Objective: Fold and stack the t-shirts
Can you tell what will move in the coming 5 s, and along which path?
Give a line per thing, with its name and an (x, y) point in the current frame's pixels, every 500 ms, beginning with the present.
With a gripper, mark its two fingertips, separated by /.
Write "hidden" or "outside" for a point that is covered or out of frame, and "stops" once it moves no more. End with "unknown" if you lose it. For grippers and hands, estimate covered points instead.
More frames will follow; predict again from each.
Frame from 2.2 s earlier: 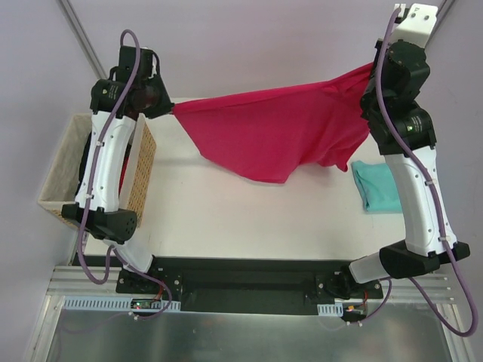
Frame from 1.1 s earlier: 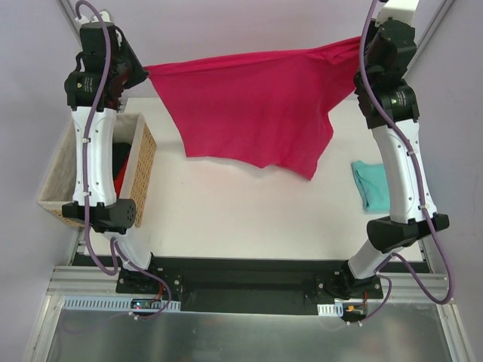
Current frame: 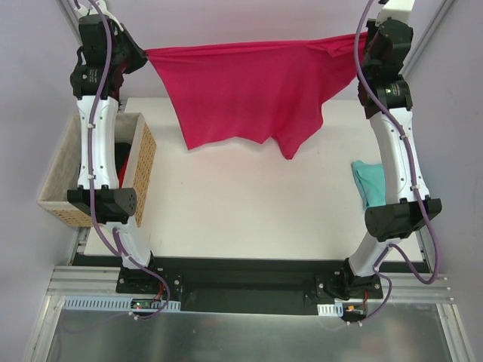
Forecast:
crimson t-shirt: (251, 89) (247, 95) (246, 95) (247, 98) (250, 103) (251, 110) (251, 123) (250, 144) (254, 153) (250, 162) (247, 173)
robot's left gripper: (140, 53)/(141, 53) (141, 55)/(141, 55) (144, 58)/(144, 57) (147, 58)/(147, 58) (149, 71)/(149, 71) (149, 85)/(149, 84) (150, 103)/(151, 103) (150, 122)/(150, 122) (160, 141)/(161, 141) (159, 168)/(159, 168) (157, 198)/(157, 198)
robot's right gripper: (390, 31)/(390, 31) (372, 42)/(372, 42) (368, 41)/(368, 41) (365, 47)/(365, 47) (368, 52)/(369, 52) (363, 71)/(363, 71) (361, 95)/(362, 95) (349, 132)/(349, 132) (347, 139)/(347, 139) (339, 167)/(339, 167) (329, 199)/(329, 199)

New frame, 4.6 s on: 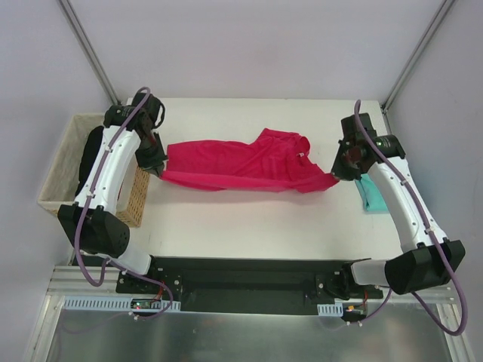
crimson t-shirt: (250, 163) (246, 175) (244, 184) (245, 190) (245, 191) (245, 191) (245, 191) (245, 191) (245, 191) (246, 191) (260, 183)
robot's left gripper: (159, 174)/(159, 174) (156, 202)/(157, 202) (156, 214)/(157, 214) (151, 215)/(162, 213) (161, 183)/(170, 181) (172, 146)/(181, 144) (177, 147)/(185, 146) stops
robot's right gripper: (336, 177)/(336, 177) (327, 202)/(327, 202) (318, 217)/(318, 217) (304, 217)/(324, 221) (294, 176)/(299, 176) (303, 139)/(308, 140) (296, 142)/(301, 143) (293, 141)/(297, 143) (292, 148)/(297, 150) (300, 142)/(300, 142) (318, 135)/(326, 139)

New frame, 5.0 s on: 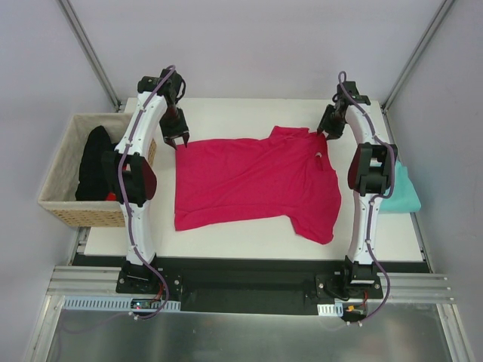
robot's left gripper: (178, 148)/(185, 146) (180, 160)/(187, 158) (182, 194)/(187, 193) (174, 213)/(181, 213) (177, 215)/(184, 214) (178, 217)/(179, 217) (172, 224)/(174, 224) (177, 195)/(181, 194) (182, 190)/(185, 190) (186, 178)/(190, 178) (185, 177)/(189, 176)
robot's right gripper: (318, 135)/(326, 139) (317, 131)/(321, 132) (314, 181)/(314, 181) (318, 185)/(320, 185) (318, 183)/(320, 183) (318, 180)/(320, 180) (318, 178)/(320, 179) (317, 177)/(319, 177) (311, 182)/(313, 183) (308, 175)/(310, 175) (313, 158)/(314, 159)

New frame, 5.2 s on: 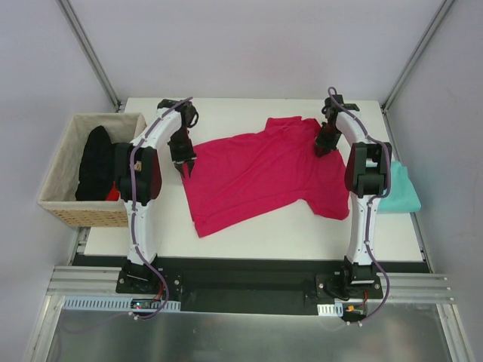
robot's left gripper: (185, 177)/(188, 177) (187, 180)/(190, 179) (197, 185)/(197, 184) (201, 190)/(201, 190) (201, 186)/(201, 186) (192, 174)/(192, 174) (187, 171)/(187, 171) (187, 169)/(187, 169) (189, 166)/(189, 166) (188, 158)/(188, 158) (179, 160)/(182, 159)
robot's right gripper: (318, 155)/(320, 156) (325, 130)/(328, 132) (325, 118)/(328, 119) (325, 115)/(328, 116) (332, 108)/(336, 110) (336, 107)/(340, 109) (336, 112)/(340, 114) (342, 110)/(346, 112) (345, 111)/(350, 113) (347, 127)/(353, 129) (330, 171)/(339, 174)

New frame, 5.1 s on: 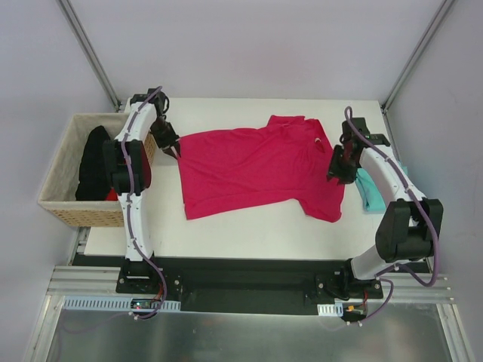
robot's left gripper: (178, 157)/(180, 156) (188, 157)/(191, 156) (187, 156)/(190, 155) (186, 158)/(189, 157) (183, 163)/(186, 163) (183, 165)/(186, 164) stops
robot's right gripper: (328, 180)/(337, 183) (334, 201)/(343, 204) (338, 208)/(346, 212) (336, 216)/(342, 219) (333, 213)/(339, 216) (340, 209)/(344, 212) (335, 215)/(339, 218) (335, 220)/(339, 223) (335, 217)/(337, 219) (337, 210)/(337, 210) (336, 198)/(336, 199)

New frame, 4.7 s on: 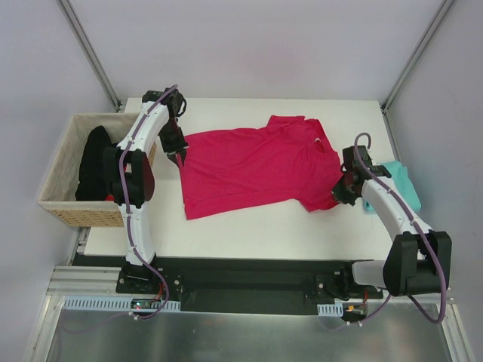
robot's right gripper: (336, 199)/(336, 199) (336, 199)/(337, 200) (341, 192)/(344, 194) (344, 216)/(348, 218) (342, 218)/(345, 219) (342, 210)/(345, 212) (343, 207)/(346, 209) (341, 205)/(344, 206) (339, 204)/(342, 206) (335, 202)/(339, 204) (337, 202)/(337, 202)

